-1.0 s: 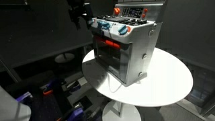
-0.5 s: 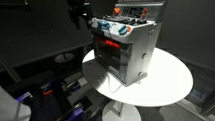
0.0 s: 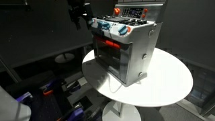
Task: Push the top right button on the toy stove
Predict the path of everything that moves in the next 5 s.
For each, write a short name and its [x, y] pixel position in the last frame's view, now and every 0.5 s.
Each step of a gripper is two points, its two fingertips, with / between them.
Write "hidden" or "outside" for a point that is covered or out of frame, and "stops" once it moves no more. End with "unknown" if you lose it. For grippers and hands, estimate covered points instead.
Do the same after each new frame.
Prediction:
black robot gripper: [79, 29]/[89, 29] [85, 21]/[96, 21] [97, 8]/[108, 7] [114, 5]/[125, 4] [128, 8]/[139, 8] [138, 10]/[149, 11] [144, 11]/[154, 12] [144, 12]/[155, 13] [135, 12]/[145, 13] [125, 12]/[135, 13] [115, 13]/[125, 13]

